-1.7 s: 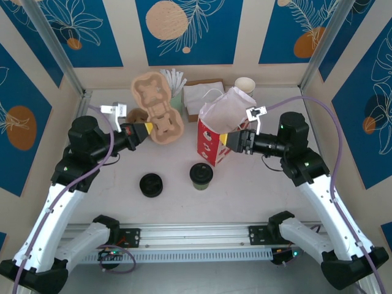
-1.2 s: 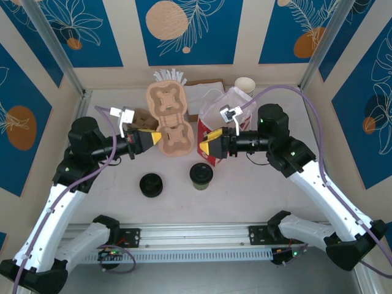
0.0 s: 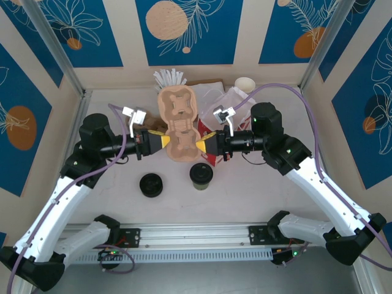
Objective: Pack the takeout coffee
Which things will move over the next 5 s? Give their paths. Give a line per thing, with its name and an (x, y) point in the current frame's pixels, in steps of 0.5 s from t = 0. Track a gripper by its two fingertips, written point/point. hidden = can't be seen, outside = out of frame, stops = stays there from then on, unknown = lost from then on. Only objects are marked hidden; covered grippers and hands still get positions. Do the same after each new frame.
brown pulp cup carrier: (180, 123) (195, 121) (198, 123) (195, 127) (193, 130) (192, 132) (194, 131) (195, 128) (201, 121) (205, 117) (210, 113)
red and white paper bag: (224, 125) (224, 125) (224, 125) (224, 125) (224, 125) (224, 125) (224, 125) (224, 125) (224, 125) (228, 125) (233, 125)
robot's left gripper: (169, 138)/(170, 139) (169, 134)/(177, 145) (183, 115)/(192, 132) (189, 117)/(194, 137) (193, 122)/(196, 138) (195, 123)/(198, 139) (195, 126)/(197, 138) (196, 124)/(198, 134) (201, 117)/(204, 126) (205, 110)/(207, 119) (210, 106)/(213, 114)
robot's right gripper: (197, 144)/(197, 144) (209, 139)/(209, 139) (213, 144)/(213, 144) (207, 145)/(208, 145) (205, 147)/(205, 147) (205, 148)/(205, 148) (206, 147)/(206, 147) (216, 140)/(222, 140) (242, 124)/(254, 131) (240, 119)/(252, 125) (245, 118)/(249, 120)

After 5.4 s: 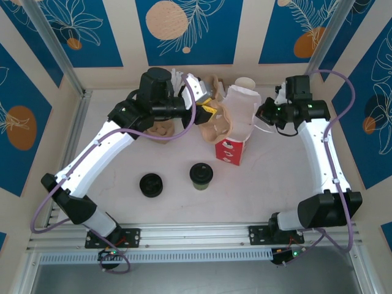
brown pulp cup carrier: (213, 110) (221, 114) (232, 128) (233, 135) (231, 140) (231, 142) (233, 143) (236, 142) (238, 140) (239, 137) (241, 135)
red and white paper bag: (236, 125) (240, 139) (238, 142) (234, 144) (231, 149) (232, 152) (235, 153) (238, 151) (240, 148) (242, 146) (243, 143)
robot's left gripper: (213, 104)/(216, 112) (221, 107)/(223, 115) (236, 123)/(237, 130) (234, 135)/(235, 141) (233, 138)/(234, 144) (232, 143)/(233, 149) (235, 144)/(236, 149) (238, 143)/(240, 149) (239, 138)/(242, 143) (241, 133)/(244, 138) (240, 133)/(244, 138)
robot's right gripper: (258, 115)/(258, 115) (260, 122)/(260, 122) (257, 126)/(257, 127) (252, 128)/(252, 128) (247, 132)/(248, 132) (246, 135)/(246, 135) (248, 135)/(248, 135) (251, 135)/(253, 136) (263, 140)/(271, 144) (254, 155)/(259, 159) (256, 153)/(260, 157)

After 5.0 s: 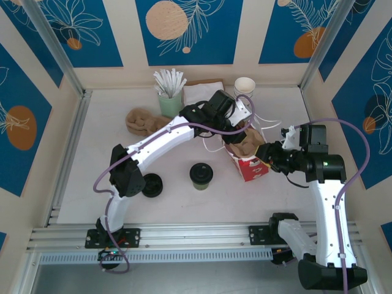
brown pulp cup carrier: (241, 135) (241, 135) (241, 135) (241, 138) (241, 138) (242, 139) (244, 141) (246, 142) (250, 144) (253, 147) (254, 149)
red and white paper bag: (243, 143) (243, 143) (243, 143) (244, 142) (244, 142) (245, 144) (246, 146) (248, 147) (251, 148) stops
robot's left gripper: (240, 133)/(244, 138) (241, 133)/(245, 137) (240, 132)/(244, 137) (239, 133)/(243, 138) (239, 134)/(243, 139) (241, 135)/(245, 141) (245, 137)/(248, 143) (247, 141)/(249, 147) (250, 143)/(253, 149) (254, 146)/(256, 153) (254, 148)/(256, 155)
robot's right gripper: (256, 153)/(260, 157) (256, 155)/(260, 159) (256, 154)/(256, 154) (253, 155)/(254, 156) (259, 143)/(264, 148) (260, 131)/(269, 137) (260, 131)/(264, 133) (263, 134)/(264, 135) (272, 137)/(273, 137) stops

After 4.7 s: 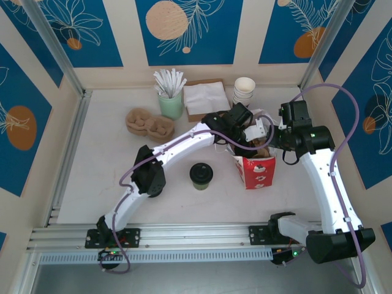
brown pulp cup carrier: (254, 148) (254, 149) (255, 151) (255, 153) (256, 154) (256, 155) (254, 156) (251, 157) (256, 158) (267, 159) hidden
red and white paper bag: (253, 150) (253, 151) (253, 151) (253, 152) (252, 152) (252, 152) (252, 153) (251, 153) (255, 152) (262, 151) (270, 160)
robot's left gripper: (254, 148)/(256, 154) (254, 150)/(255, 156) (255, 154)/(257, 160) (256, 155)/(258, 161) (257, 156)/(259, 163) (257, 153)/(261, 167) (253, 150)/(258, 168) (254, 139)/(260, 159) (251, 118)/(262, 139) (224, 114)/(240, 133) (208, 117)/(226, 135)
robot's right gripper: (274, 138)/(275, 138) (275, 138)/(275, 138) (275, 139)/(276, 139) (276, 139)/(277, 140) (276, 140)/(277, 140) (276, 140)/(277, 140) (276, 137)/(277, 138) (275, 138)/(276, 138) (267, 136)/(274, 140) (271, 123)/(284, 128) (270, 124)/(281, 128)

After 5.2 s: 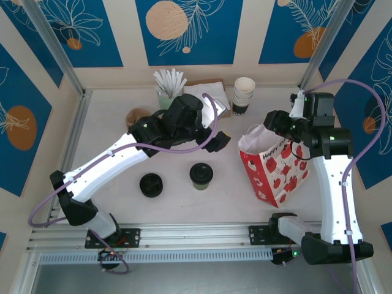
brown pulp cup carrier: hidden hidden (247, 143) (250, 146) (254, 148) (257, 149) (261, 151) (263, 153) (265, 154) (268, 157) (271, 160)
red and white paper bag: (274, 163) (262, 152) (250, 141) (251, 138) (256, 141) (261, 143) (265, 144) (267, 146) (270, 148) (273, 151) (276, 154)
robot's left gripper: (208, 116)/(226, 135) (205, 114)/(224, 132) (202, 114)/(221, 132) (201, 113)/(221, 131) (202, 114)/(221, 132) (202, 114)/(221, 132) (202, 114)/(221, 132) (200, 116)/(219, 133) (199, 115)/(217, 132) (194, 115)/(212, 132) (203, 114)/(220, 129)
robot's right gripper: (268, 120)/(277, 123) (258, 105)/(265, 110) (253, 96)/(260, 101) (266, 117)/(273, 123) (270, 129)/(281, 137) (274, 139)/(288, 149) (279, 129)/(293, 140) (279, 139)/(293, 150) (283, 143)/(299, 156) (286, 139)/(303, 153) (287, 146)/(305, 161)

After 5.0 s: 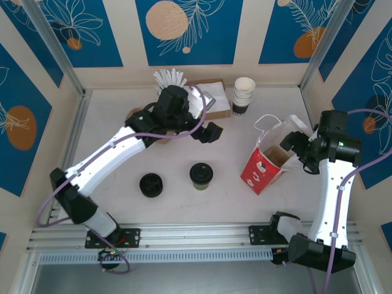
brown pulp cup carrier: (271, 160) (271, 160) (271, 160) (269, 158) (266, 156) (263, 153) (257, 149) (258, 148) (257, 147) (246, 144) (244, 145)
red and white paper bag: (276, 154) (274, 155) (273, 157) (269, 155) (264, 153) (260, 150) (257, 143) (257, 144) (256, 145) (249, 139) (247, 137)
robot's left gripper: (204, 114)/(220, 129) (246, 124)/(259, 133) (256, 138)/(262, 142) (248, 132)/(249, 132) (240, 127)/(240, 127) (235, 126)/(235, 126) (231, 123)/(231, 123) (231, 123)/(231, 123) (229, 123)/(229, 123) (231, 123)/(238, 126) (231, 117)/(244, 129)
robot's right gripper: (287, 146)/(305, 160) (284, 142)/(301, 156) (282, 141)/(300, 155) (280, 140)/(297, 154) (279, 142)/(297, 156) (280, 140)/(298, 156) (282, 138)/(285, 142) (279, 135)/(292, 148) (278, 130)/(290, 146) (264, 128)/(275, 143) (262, 126)/(275, 140)

